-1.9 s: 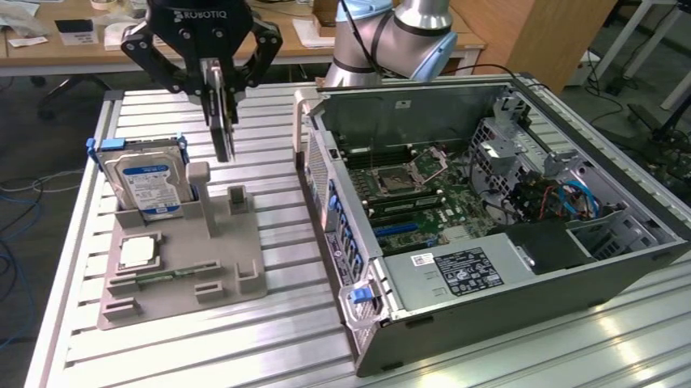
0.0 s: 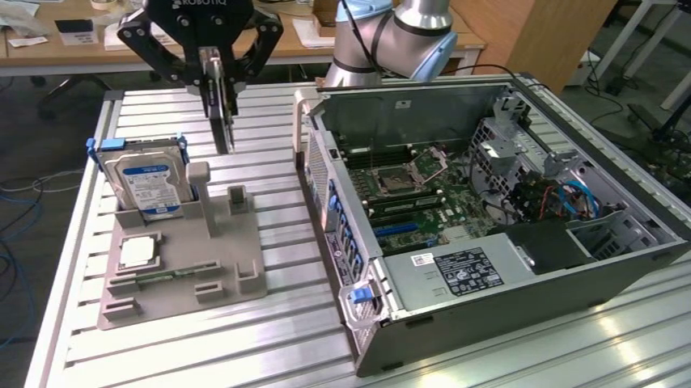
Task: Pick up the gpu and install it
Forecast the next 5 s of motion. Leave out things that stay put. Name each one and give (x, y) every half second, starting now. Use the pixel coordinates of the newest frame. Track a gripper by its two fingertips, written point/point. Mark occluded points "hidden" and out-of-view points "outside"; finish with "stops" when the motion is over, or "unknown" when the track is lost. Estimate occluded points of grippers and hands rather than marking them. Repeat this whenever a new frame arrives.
graphics card: (218, 107) (229, 106) (240, 105) (248, 104) (254, 103) (260, 103) (266, 102) (273, 102) (280, 101) (287, 100) (294, 100)
gripper: (231, 113)/(213, 114) (240, 112)/(221, 114) (249, 112)/(231, 113) (257, 111)/(239, 113) (261, 111)/(243, 112) (266, 110)/(249, 112) (273, 110)/(255, 111) (280, 109)/(262, 111) (287, 109)/(270, 110) (292, 108)/(275, 110) (298, 108)/(281, 109)

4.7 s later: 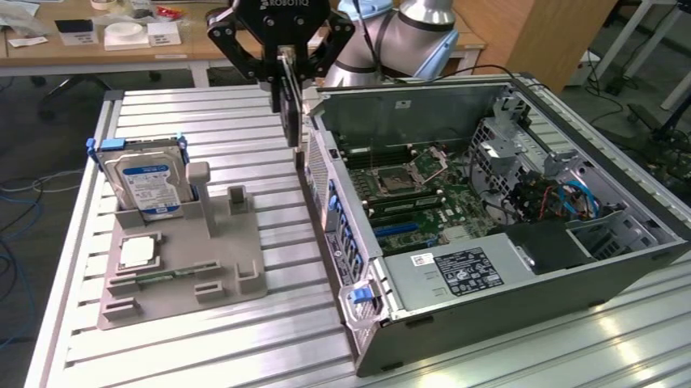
graphics card: (289, 100) (297, 100) (304, 100) (312, 99) (318, 99) (324, 98) (331, 98) (339, 97) (344, 96) (349, 96) (354, 96)
gripper: (294, 108)/(277, 110) (301, 108)/(284, 109) (306, 107)/(290, 109) (313, 107)/(297, 108) (319, 106)/(303, 108) (323, 106)/(307, 107) (330, 106)/(314, 107) (337, 105)/(321, 106) (341, 105)/(326, 106) (347, 104)/(331, 106) (350, 104)/(335, 105)

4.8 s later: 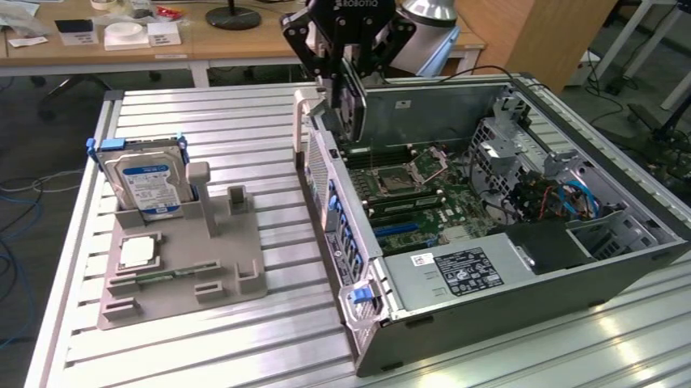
graphics card: (352, 96) (356, 96) (360, 96) (364, 95) (370, 94) (378, 94) (391, 93) (396, 93) (401, 93) (407, 92) (414, 92)
gripper: (349, 104)/(333, 106) (352, 104)/(337, 105) (356, 104)/(341, 105) (360, 103)/(345, 105) (365, 103)/(350, 104) (373, 102)/(358, 104) (384, 102)/(370, 103) (390, 101)/(375, 102) (394, 101)/(380, 102) (398, 101)/(384, 102) (405, 100)/(391, 101)

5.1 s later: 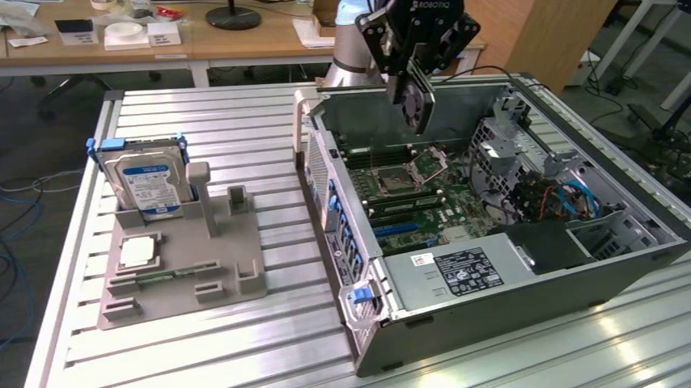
graphics card: (416, 92) (419, 91) (424, 91) (430, 91) (435, 90) (441, 89) (452, 89) (462, 88) (473, 88) (480, 87) (484, 86)
gripper: (407, 100)/(393, 101) (412, 100)/(398, 101) (416, 99)/(402, 100) (422, 99)/(408, 100) (426, 98)/(413, 100) (432, 98)/(419, 99) (442, 97)/(429, 99) (452, 97)/(439, 98) (464, 96)/(451, 97) (474, 96)/(461, 97) (476, 96)/(464, 97)

